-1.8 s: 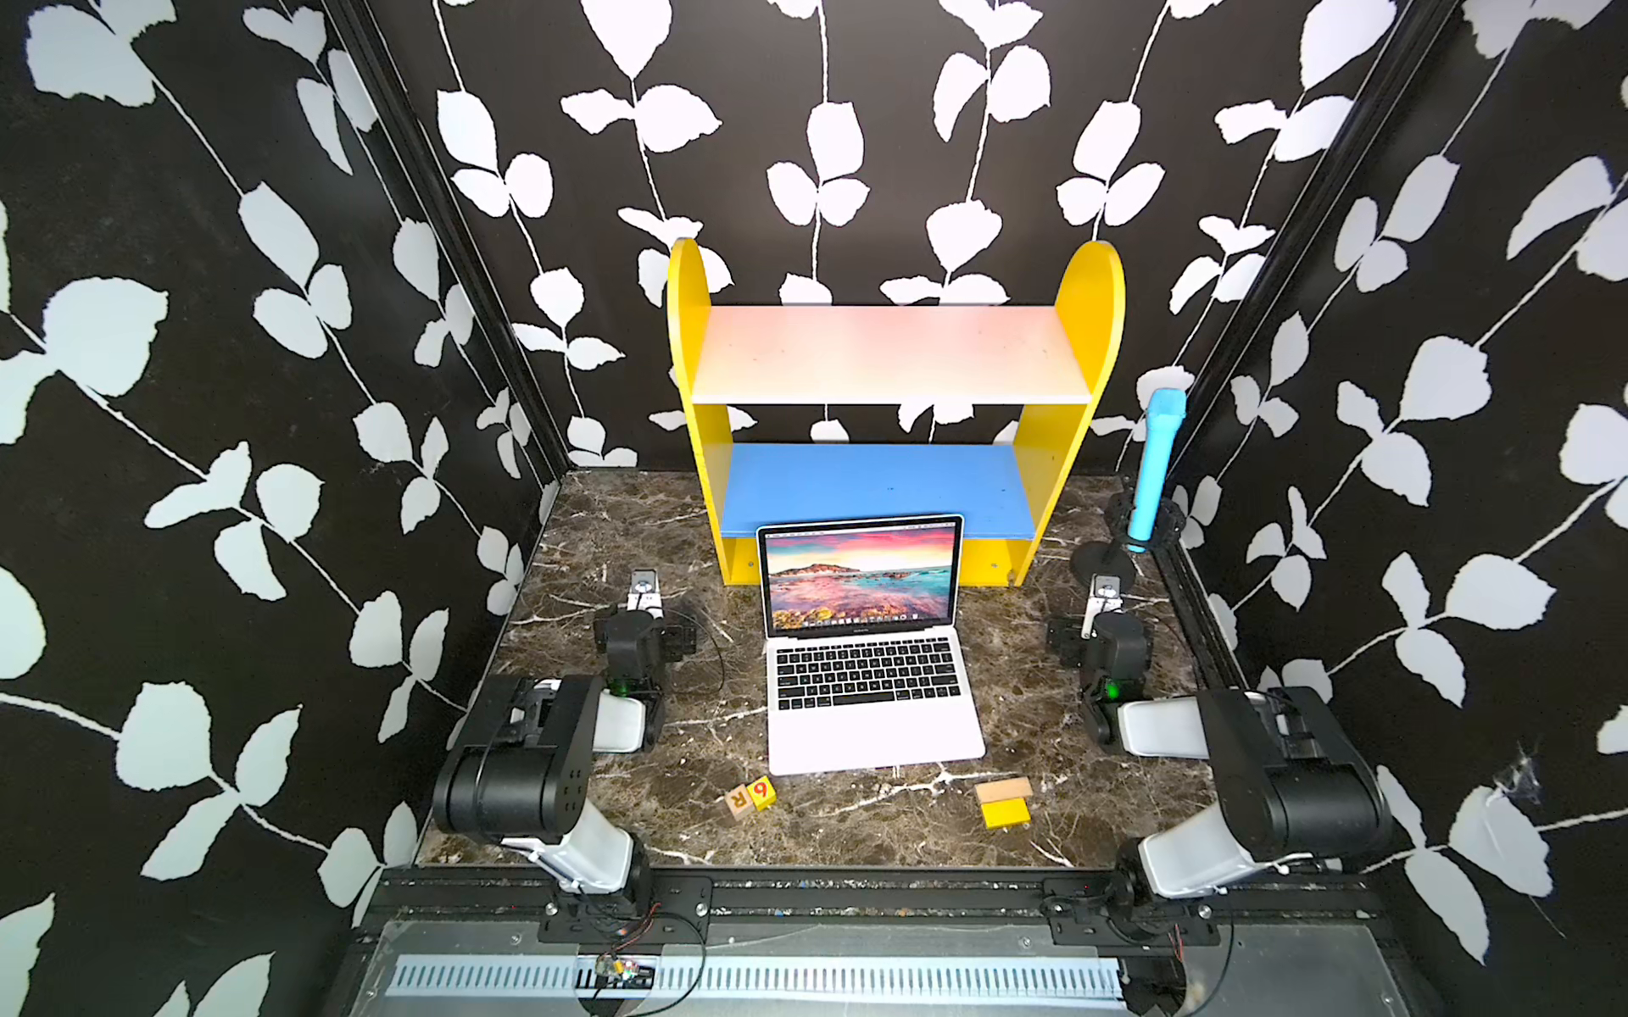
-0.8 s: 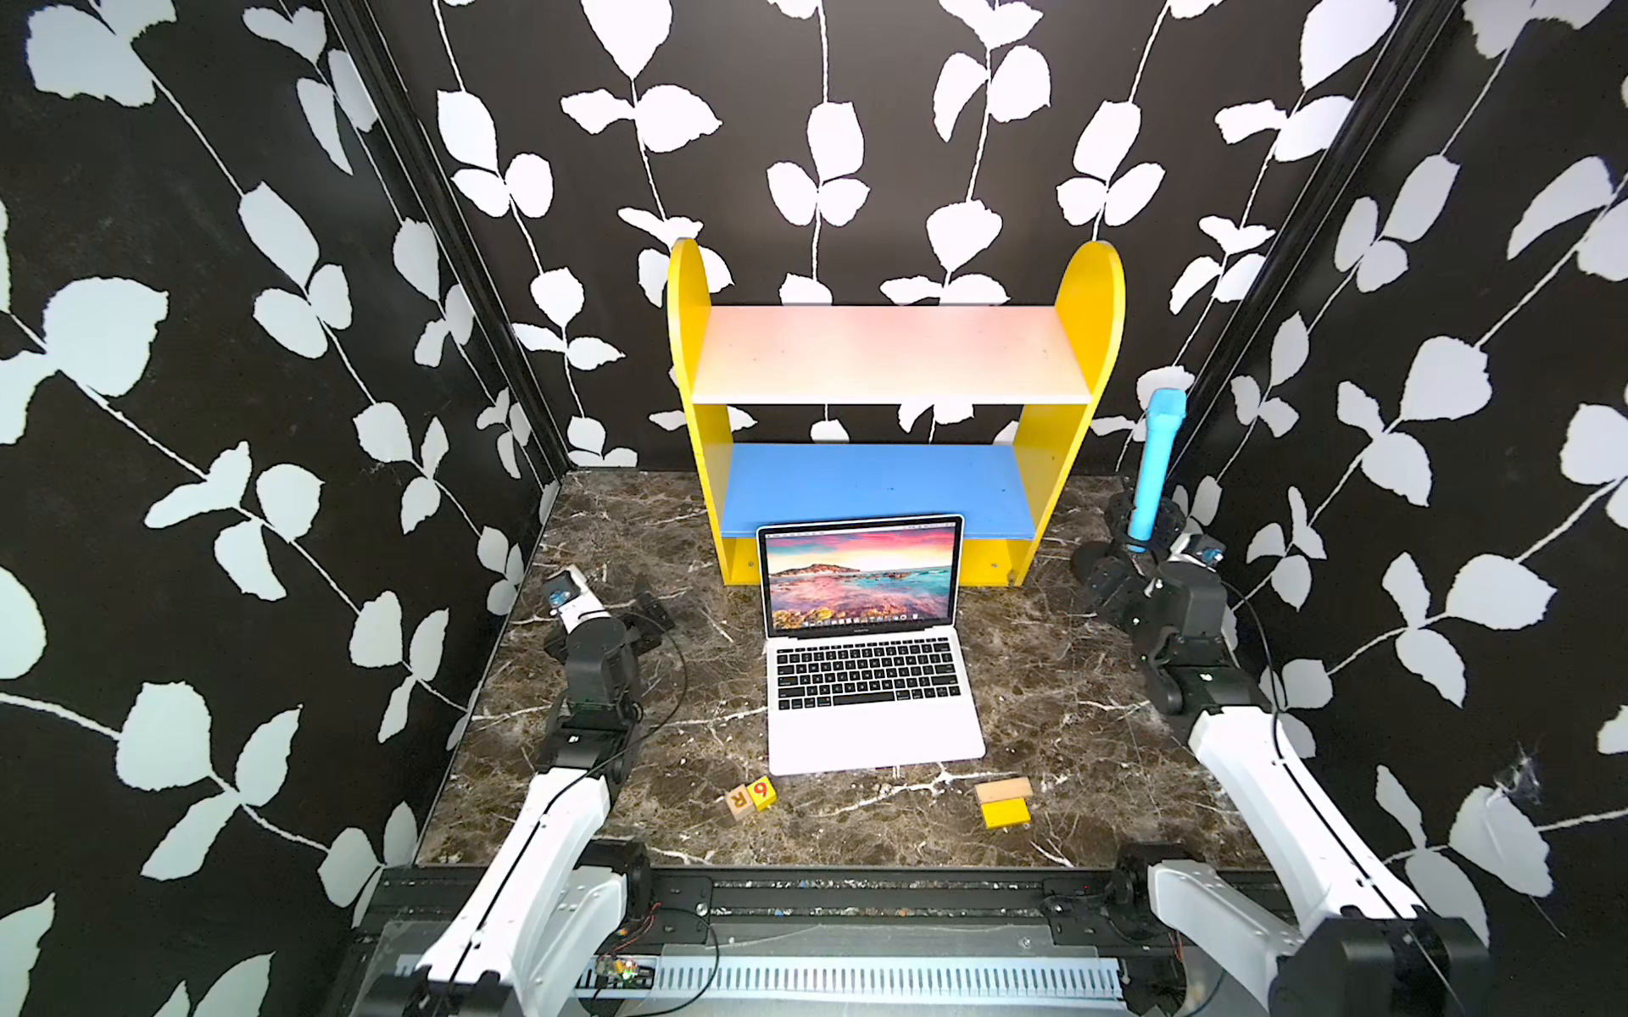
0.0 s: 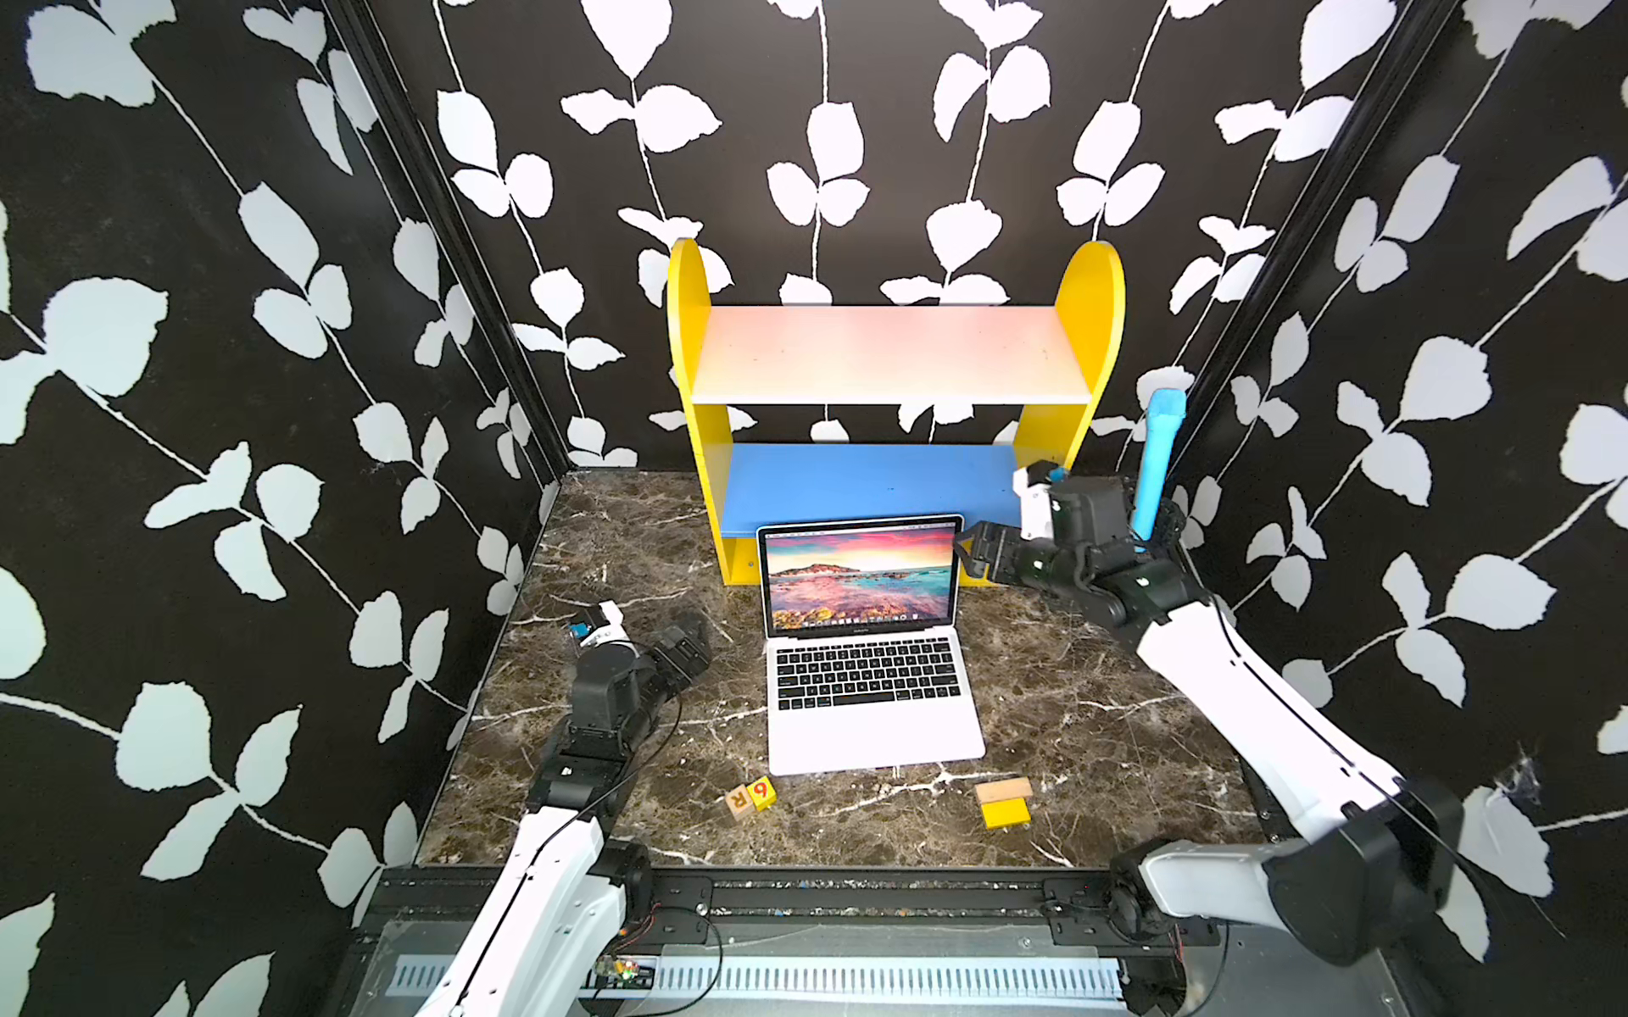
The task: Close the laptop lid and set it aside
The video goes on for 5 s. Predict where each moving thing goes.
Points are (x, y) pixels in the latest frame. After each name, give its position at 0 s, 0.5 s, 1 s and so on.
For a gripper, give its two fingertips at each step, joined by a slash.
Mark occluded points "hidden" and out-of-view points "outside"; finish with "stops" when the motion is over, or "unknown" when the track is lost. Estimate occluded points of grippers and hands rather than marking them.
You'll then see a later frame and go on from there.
robot's right gripper: (955, 541)/(1002, 548) (885, 515)/(922, 513) (872, 511)/(892, 509) (868, 505)/(876, 505) (873, 496)/(875, 496) (873, 505)/(875, 505) (873, 509)/(875, 509) (871, 511)/(873, 511) (871, 516)/(873, 516) (871, 529)/(873, 529) (873, 543)/(875, 543)

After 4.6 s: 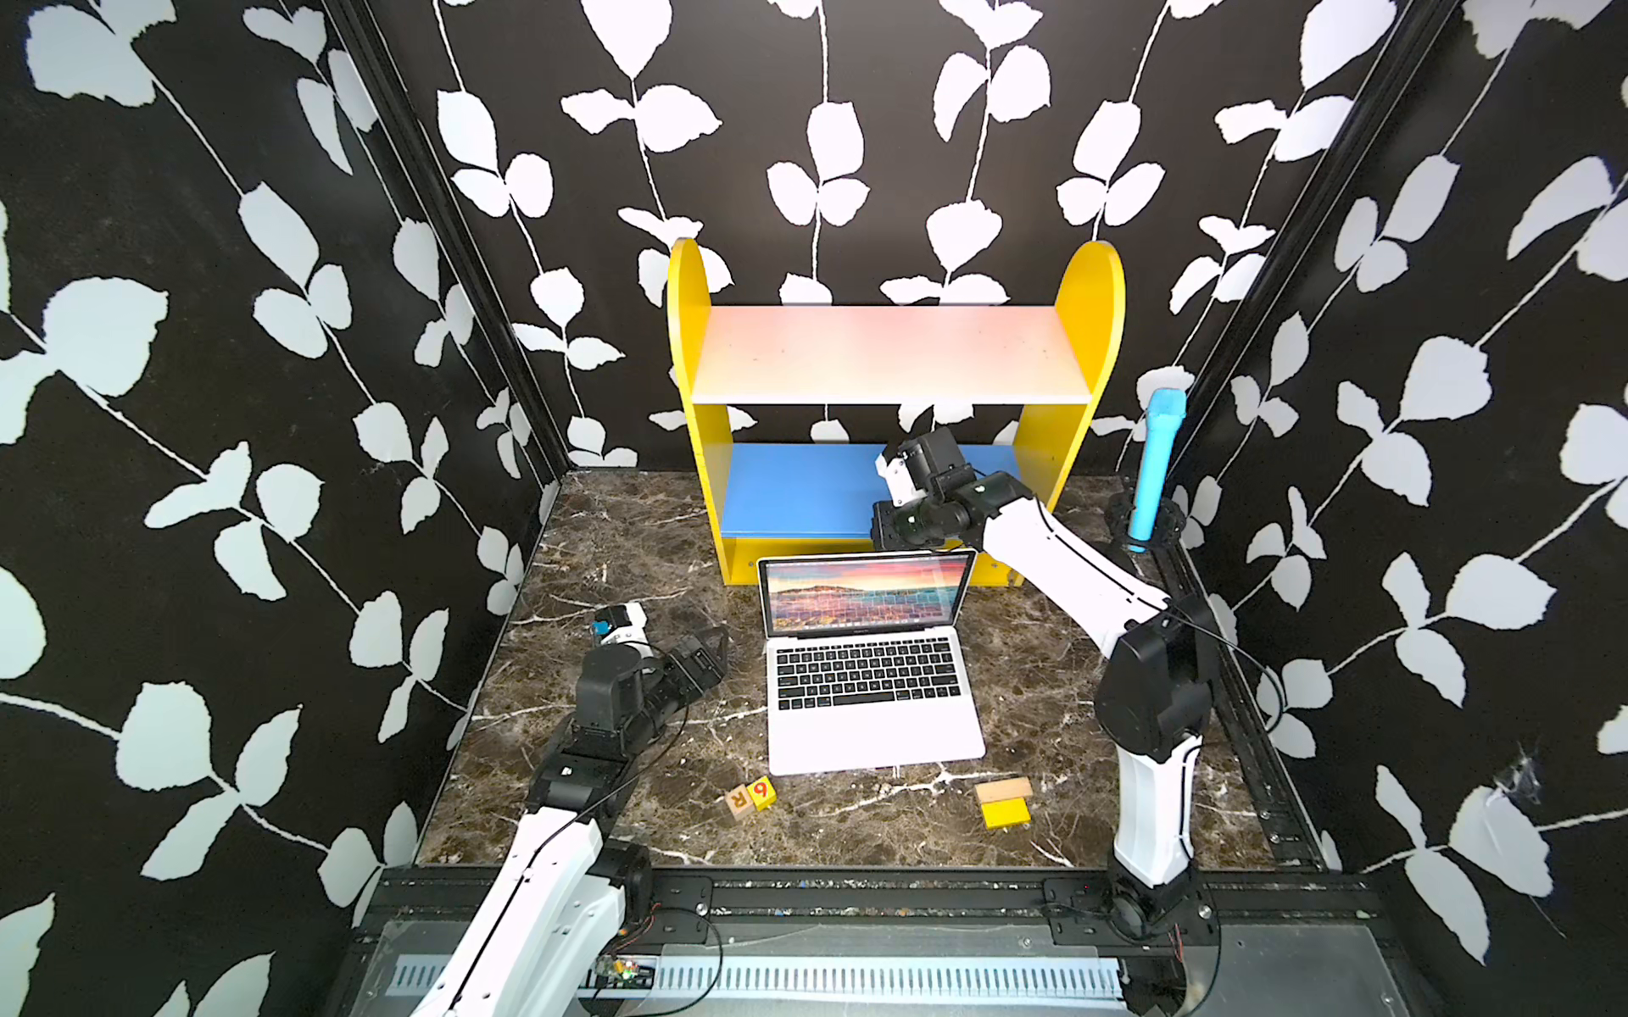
silver laptop: (870, 661) (870, 667) (870, 673) (870, 679) (872, 685) (872, 688) stops
robot's right gripper: (871, 535)/(873, 534) (872, 545)/(874, 544) (871, 558)/(873, 558) (869, 571)/(871, 570) (867, 580)/(869, 580) (865, 589)/(867, 589) (865, 599)/(867, 598) (864, 612)/(866, 612) (865, 629)/(867, 629) (866, 642)/(868, 642) (864, 653)/(866, 653)

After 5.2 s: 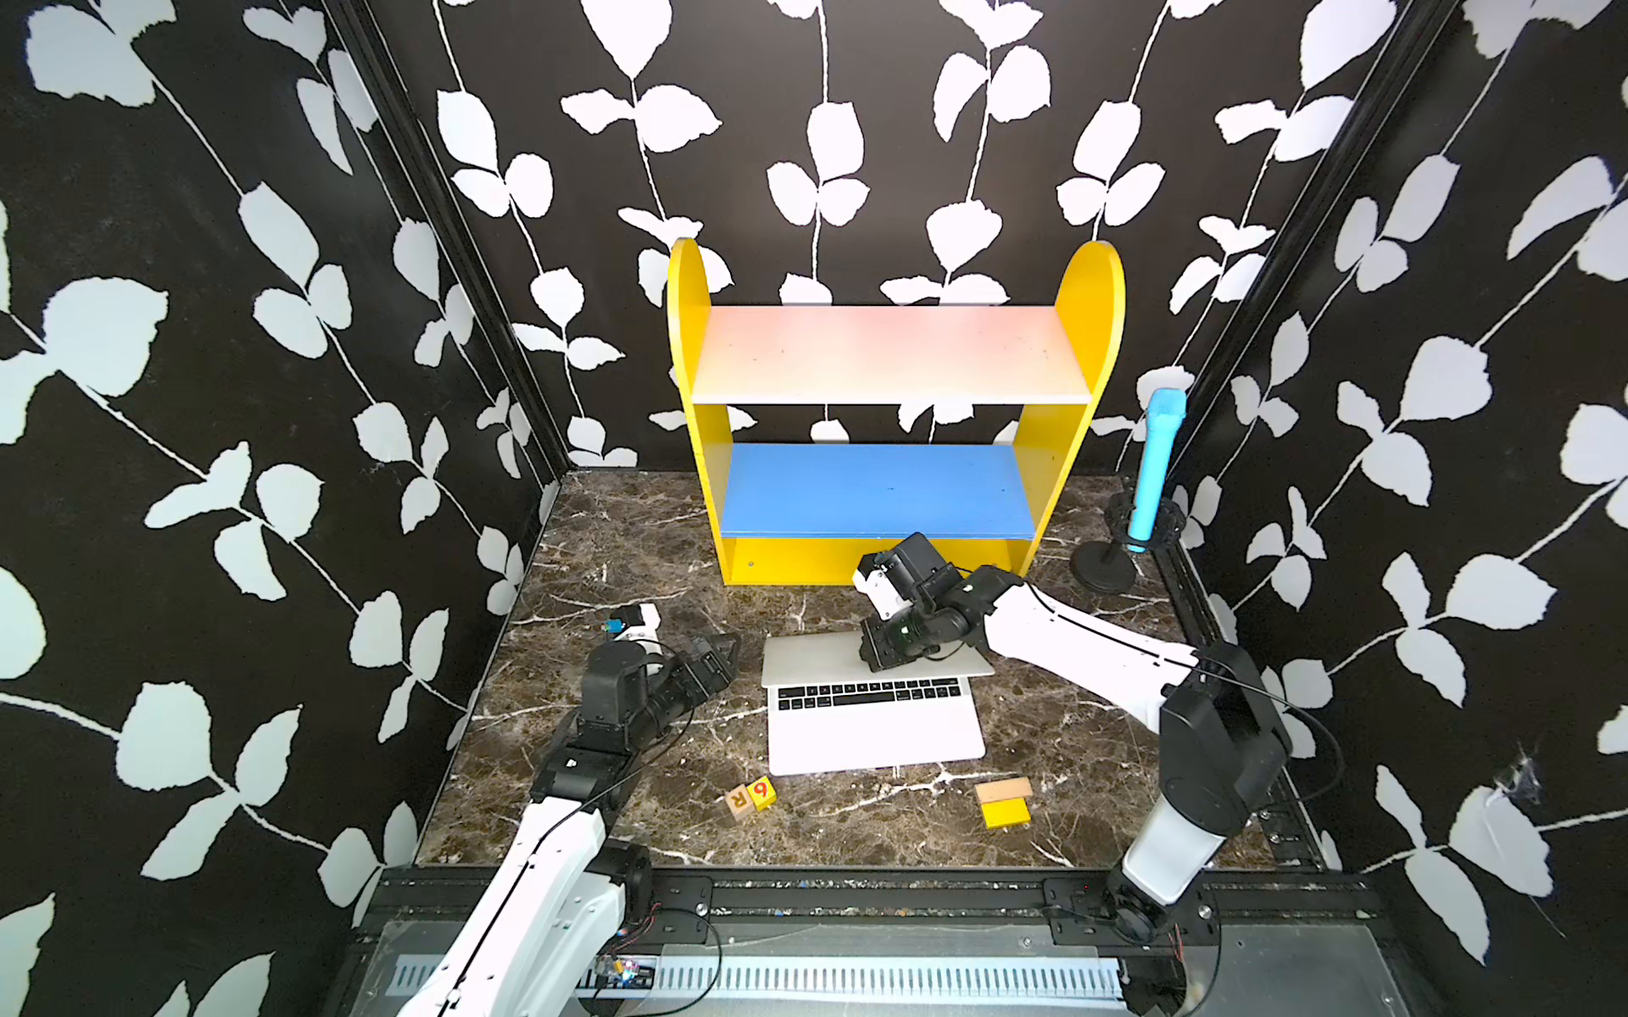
robot's left gripper: (695, 666)/(738, 639) (698, 667)/(741, 641) (700, 669)/(743, 643) (702, 670)/(745, 644) (704, 671)/(747, 646) (710, 674)/(753, 651) (723, 679)/(769, 659) (745, 689)/(793, 675) (757, 702)/(808, 692) (758, 708)/(810, 699) (760, 720)/(811, 711)
robot's right gripper: (861, 656)/(863, 655) (860, 672)/(862, 671) (861, 681)/(863, 681) (862, 688)/(864, 688) (862, 695)/(864, 695) (865, 704)/(867, 704) (866, 705)/(868, 705) (867, 698)/(905, 687) (918, 703)/(972, 701) (939, 715)/(985, 725) (939, 716)/(978, 729)

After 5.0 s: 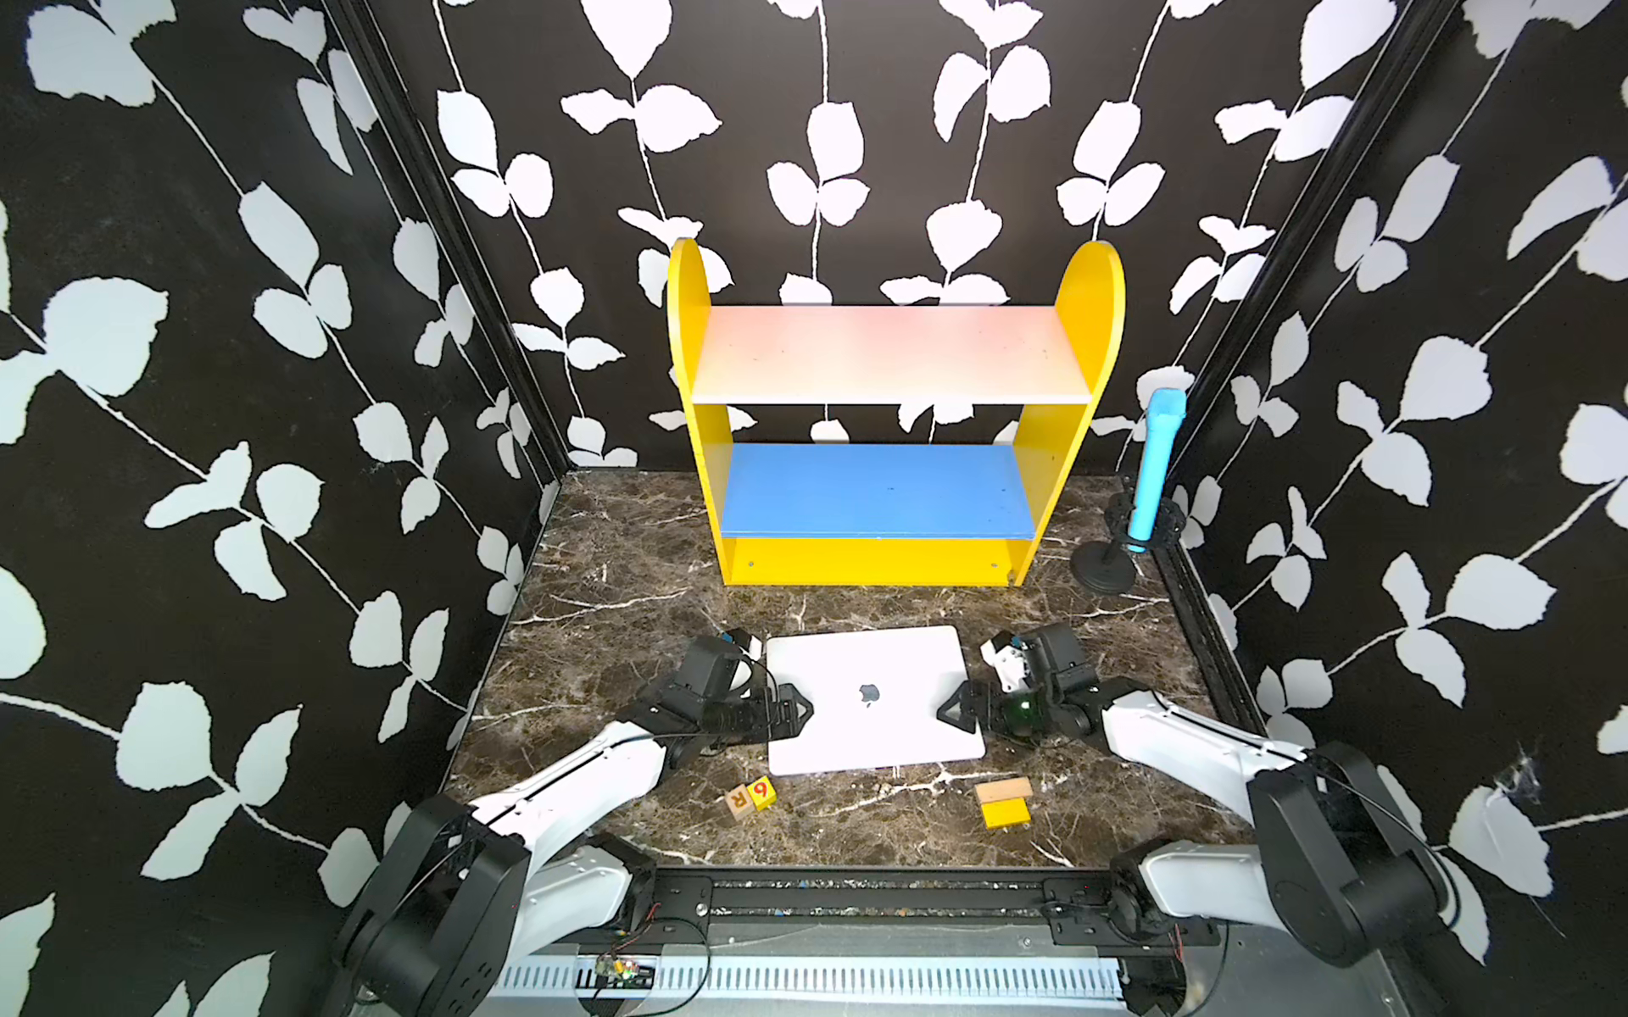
silver laptop: (872, 699) (865, 692) (861, 682) (866, 677) (866, 676) (869, 672) (875, 655) (875, 637) (879, 607) (880, 570) (883, 538)
robot's left gripper: (760, 720)/(811, 711) (767, 722)/(812, 713) (763, 707)/(801, 697) (771, 706)/(800, 695) (778, 711)/(801, 699) (789, 712)/(805, 700) (791, 690)/(800, 682) (788, 666)/(794, 659) (788, 631)/(791, 627) (783, 603)/(785, 599) (782, 572)/(784, 568)
robot's right gripper: (939, 716)/(978, 729) (941, 707)/(970, 721) (941, 693)/(959, 705) (938, 692)/(950, 704) (936, 698)/(943, 708) (942, 690)/(947, 700) (954, 678)/(958, 687) (957, 666)/(961, 677) (964, 642)/(967, 654) (969, 611)/(971, 621) (976, 578)/(979, 587)

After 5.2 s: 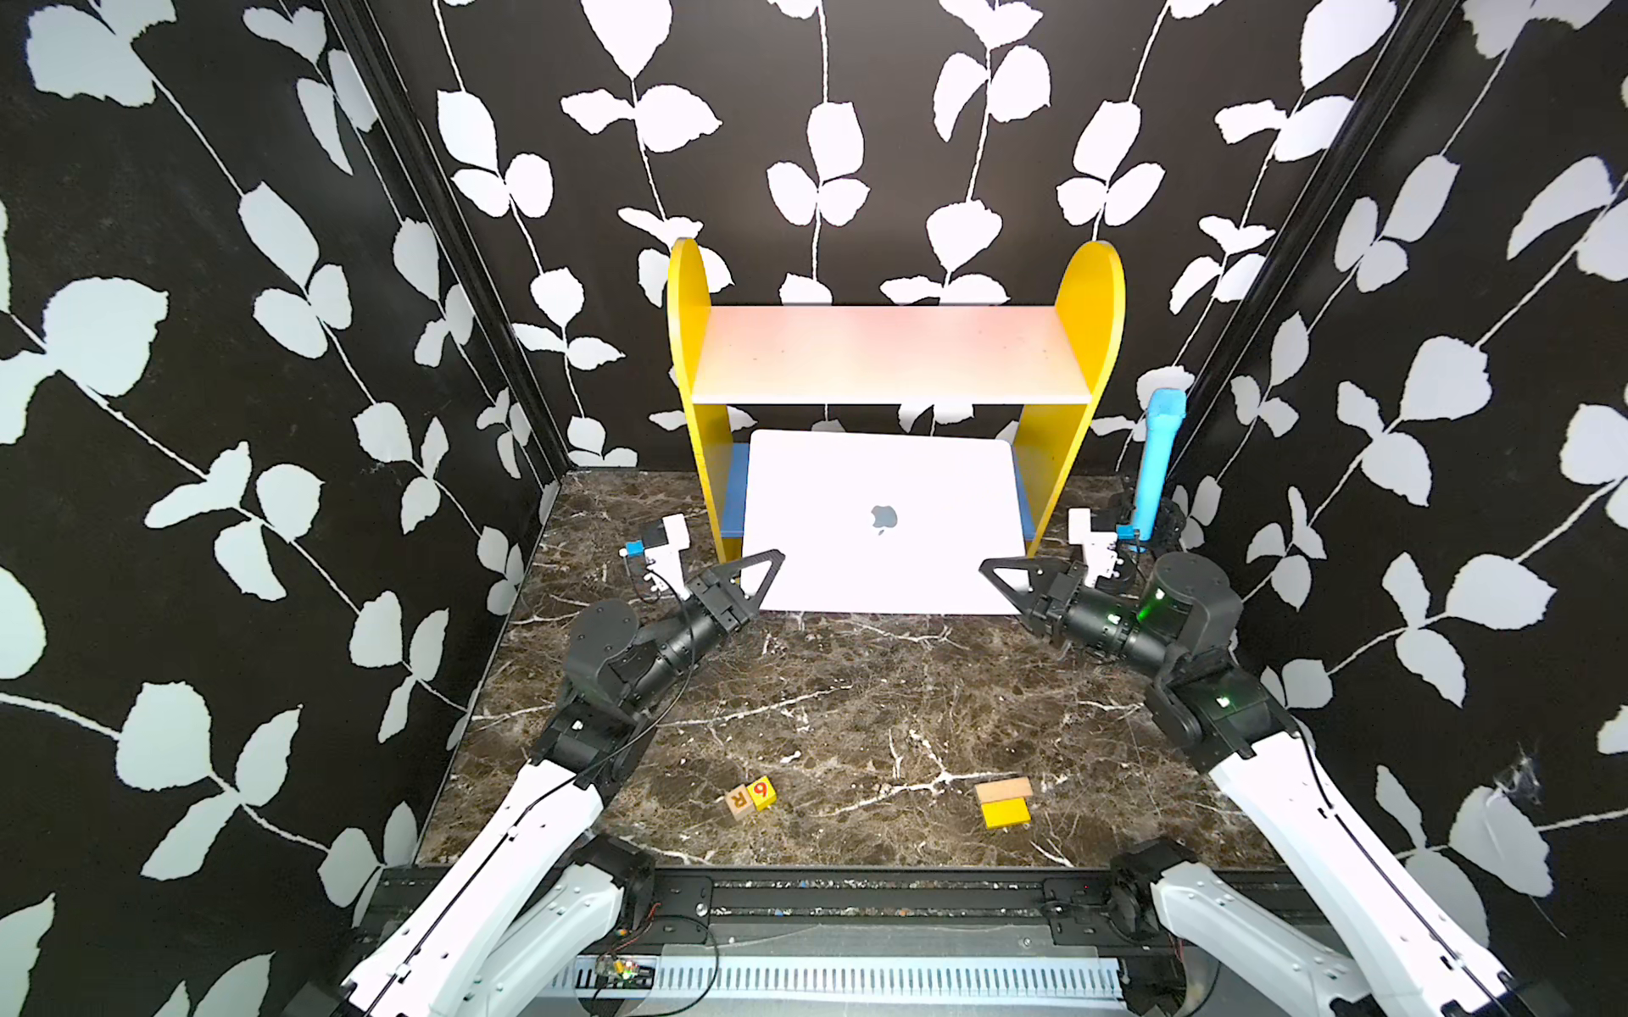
silver laptop: (885, 524) (888, 491) (890, 442) (900, 397) (899, 389) (895, 388) (894, 380) stops
robot's left gripper: (781, 561)/(783, 557) (782, 530)/(784, 526) (785, 477)/(787, 472) (794, 430)/(797, 423) (798, 417)/(801, 410) (798, 413)/(801, 405) (799, 400)/(801, 393) (801, 410)/(808, 394) (807, 421)/(821, 390) (803, 408)/(823, 368) (796, 404)/(816, 362)
robot's right gripper: (979, 567)/(982, 576) (983, 536)/(986, 545) (987, 484)/(991, 494) (994, 440)/(998, 452) (990, 424)/(994, 437) (976, 420)/(983, 439) (969, 412)/(980, 437) (964, 380)/(974, 407) (954, 372)/(964, 401) (962, 361)/(975, 393) (981, 370)/(998, 405)

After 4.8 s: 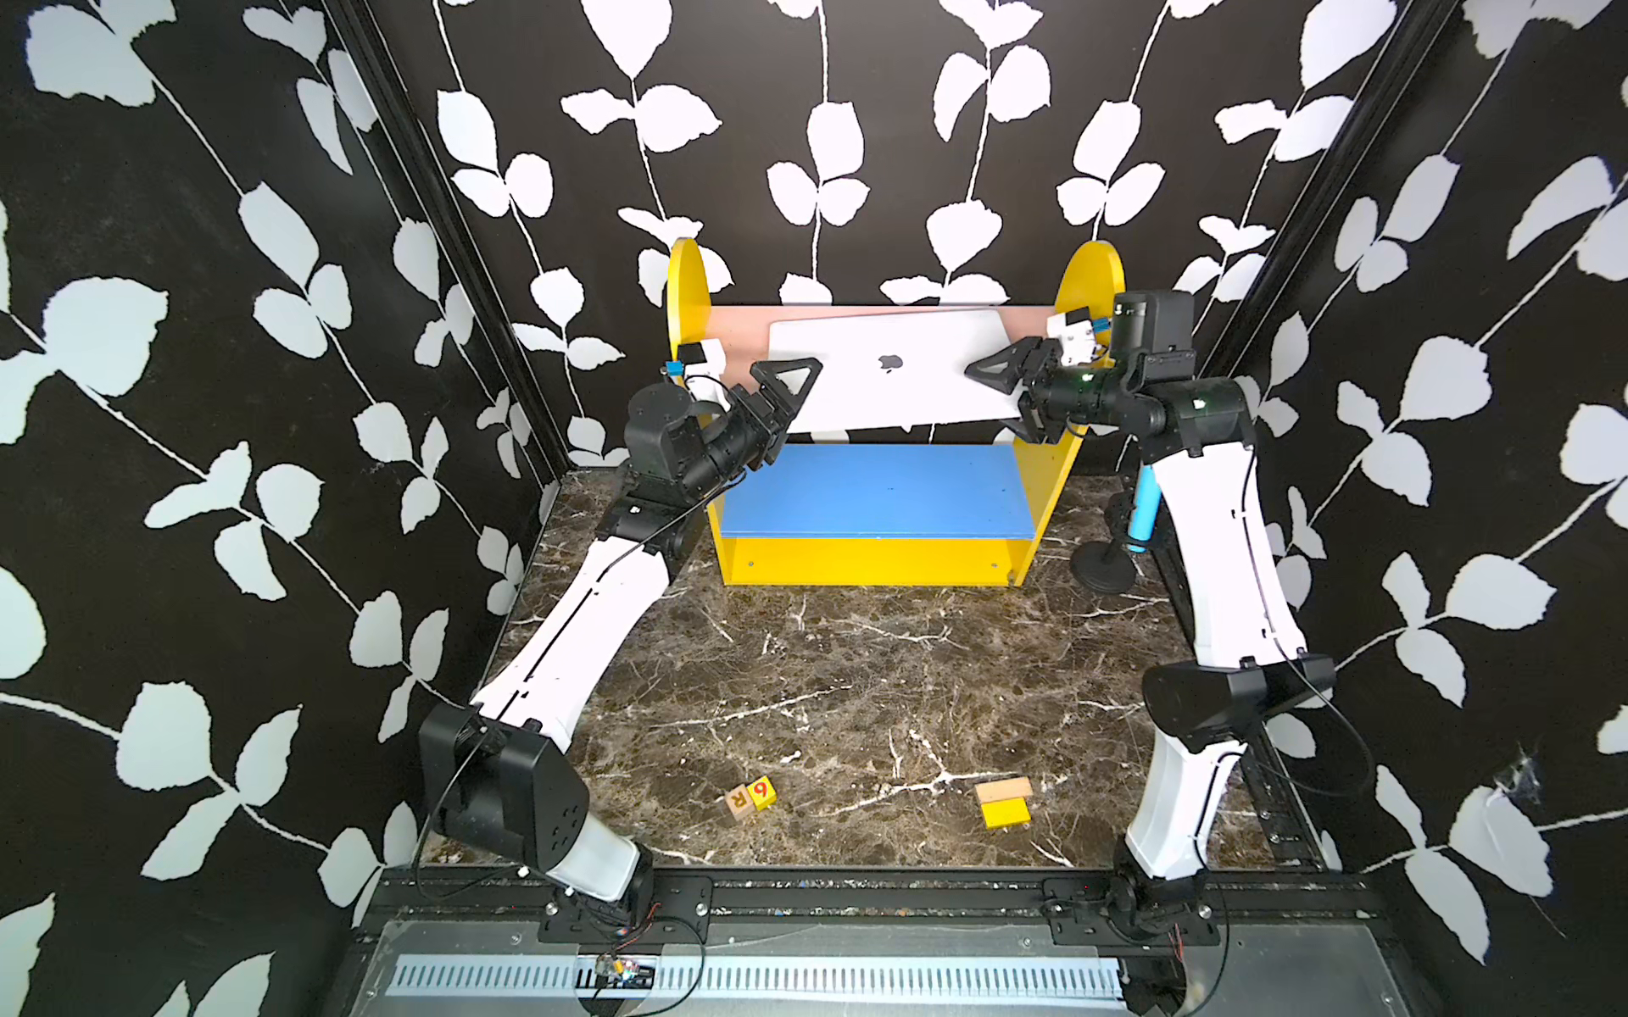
robot's left gripper: (797, 405)/(816, 364) (796, 406)/(816, 364) (788, 406)/(808, 362) (785, 408)/(805, 364) (777, 422)/(798, 379) (765, 453)/(788, 418) (781, 458)/(795, 440) (817, 446)/(821, 441) (827, 431)/(829, 428) (833, 419)/(836, 416) (837, 409)/(840, 406)
robot's right gripper: (970, 369)/(986, 403) (987, 372)/(1005, 406) (990, 375)/(1009, 407) (1014, 373)/(1034, 404) (1022, 404)/(1041, 430) (1030, 429)/(1047, 449) (955, 457)/(969, 465) (929, 456)/(939, 460) (921, 444)/(931, 448) (921, 429)/(932, 434) (933, 416)/(943, 421)

